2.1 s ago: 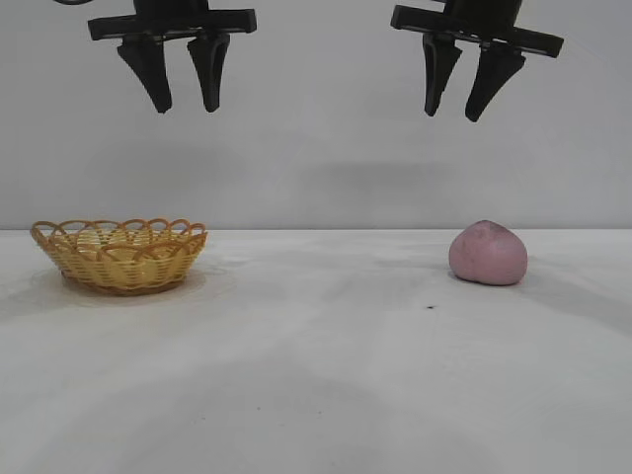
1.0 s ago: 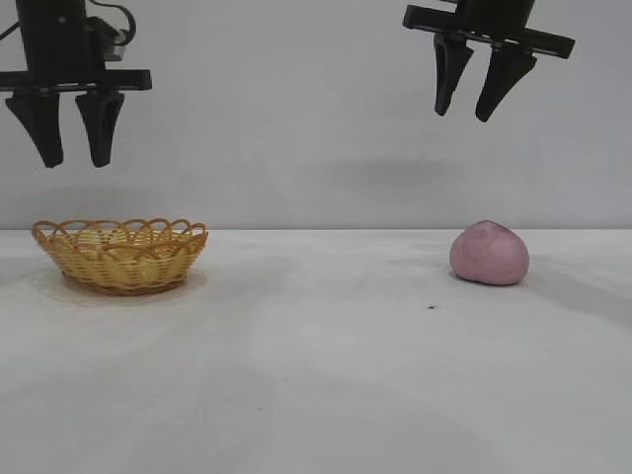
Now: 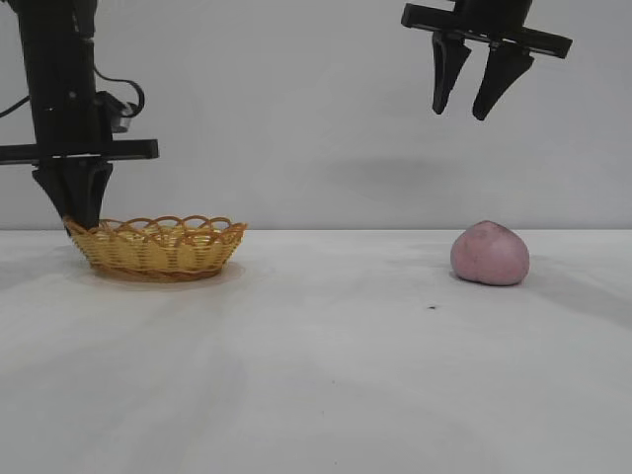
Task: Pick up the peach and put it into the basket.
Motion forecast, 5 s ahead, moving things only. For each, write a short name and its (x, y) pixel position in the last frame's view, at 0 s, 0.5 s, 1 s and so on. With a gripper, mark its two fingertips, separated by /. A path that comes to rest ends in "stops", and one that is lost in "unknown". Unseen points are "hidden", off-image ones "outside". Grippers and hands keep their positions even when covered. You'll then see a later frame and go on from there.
yellow wicker basket: (156, 248) (221, 185) (254, 290) stops
robot's left gripper: (87, 248)/(87, 248) (148, 170)/(148, 170) (151, 292)/(151, 292) (133, 281)/(175, 266) outside outside outside stops
robot's right gripper: (438, 123)/(466, 128) (453, 121)/(478, 127) (449, 120)/(474, 127) (450, 121)/(474, 127) (450, 121)/(474, 127) (448, 120)/(472, 126) (446, 119)/(470, 126) (446, 120)/(471, 127) (452, 123)/(476, 129) (462, 146)/(488, 149) (475, 222)/(502, 224)

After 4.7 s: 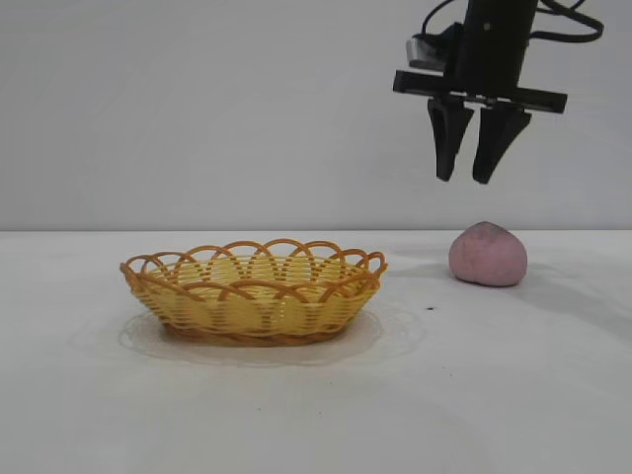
pink peach: (488, 255) (482, 249) (477, 242) (441, 158) (334, 135) (254, 202) (251, 255) (261, 276) stops
robot's right gripper: (446, 187)/(472, 189) (475, 229)/(502, 230) (473, 262)/(475, 262) (445, 141)/(445, 141) (313, 85)/(313, 85) (254, 172)/(254, 172) (252, 257)/(266, 257) (262, 164)/(301, 167) (487, 153)/(521, 154) (530, 152)/(565, 153) (581, 145)/(621, 147)

